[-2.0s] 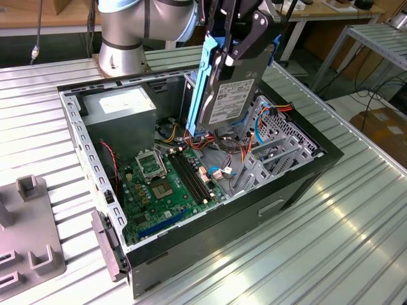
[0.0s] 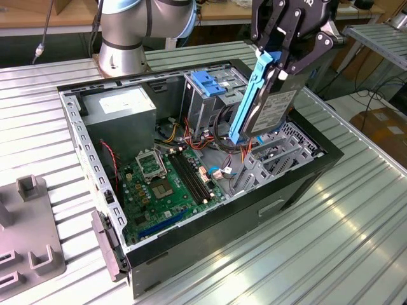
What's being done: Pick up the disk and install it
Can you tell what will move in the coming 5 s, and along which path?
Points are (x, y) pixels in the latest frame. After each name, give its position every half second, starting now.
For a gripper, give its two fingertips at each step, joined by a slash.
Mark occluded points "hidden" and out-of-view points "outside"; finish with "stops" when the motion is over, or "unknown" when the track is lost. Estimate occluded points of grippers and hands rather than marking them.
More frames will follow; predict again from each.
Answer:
hard disk in blue caddy: (270, 98) (271, 98) (273, 99) (277, 101) (282, 103) (287, 105) (289, 106) (289, 106) (290, 107) (293, 109) (295, 111)
gripper: (260, 78)/(272, 90) (261, 79)/(273, 90) (263, 79)/(275, 91) (274, 81)/(286, 92) (279, 87)/(291, 99) (280, 90)/(292, 101) (281, 90)/(293, 101) (281, 90)/(293, 101) (281, 90)/(293, 101) (284, 93)/(296, 104) (287, 95)/(298, 106)

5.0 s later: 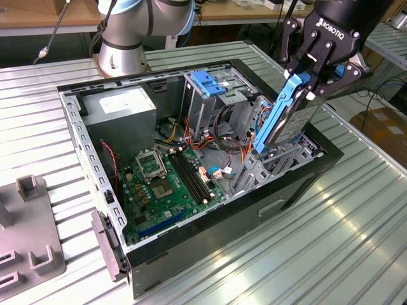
hard disk in blue caddy: (295, 111) (295, 111) (296, 111) (297, 114) (297, 116) (296, 117) (295, 119) stops
gripper: (287, 95)/(298, 106) (287, 95)/(299, 106) (288, 96)/(300, 107) (290, 97)/(302, 109) (289, 99)/(301, 111) (288, 101)/(300, 113) stops

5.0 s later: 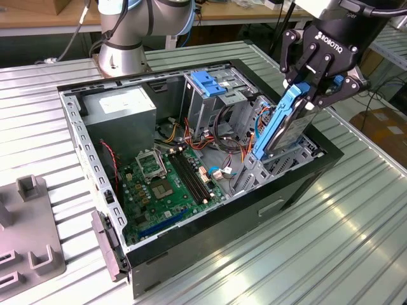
hard disk in blue caddy: (293, 119) (293, 120) (292, 121) (291, 125) (289, 128) (287, 131) (284, 135) (281, 138) (279, 142) (276, 146) (274, 149)
gripper: (286, 103)/(297, 115) (286, 104)/(298, 115) (285, 106)/(296, 117) (283, 109)/(294, 120) (281, 112)/(292, 123) (279, 116)/(290, 127) (277, 120)/(288, 131) (275, 124)/(285, 135) (272, 128)/(282, 139) (270, 132)/(280, 143) (268, 136)/(277, 147)

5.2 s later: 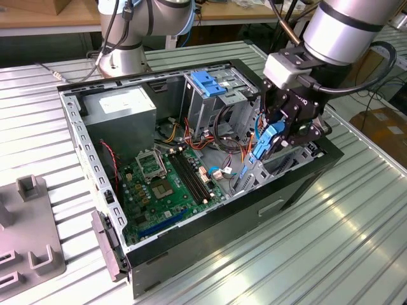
hard disk in blue caddy: (273, 151) (271, 153) (267, 160) (264, 165) stops
gripper: (267, 138)/(276, 149) (265, 141)/(274, 151) (264, 139)/(276, 153) (264, 140)/(276, 152) (267, 143)/(272, 149) (270, 146)/(270, 146) (270, 146)/(270, 146) (271, 146)/(271, 146) (274, 144)/(274, 144) (279, 142)/(279, 142) (282, 139)/(282, 139)

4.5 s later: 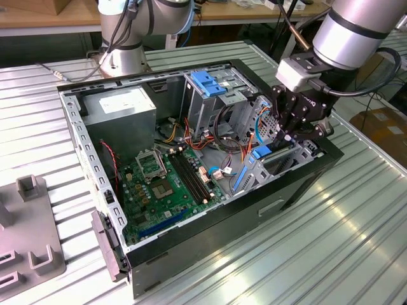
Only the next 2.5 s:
gripper: (279, 142)/(279, 142) (282, 139)/(282, 139) (286, 135)/(286, 135) (289, 132)/(289, 132) (290, 131)/(291, 131) (292, 130)/(292, 130)

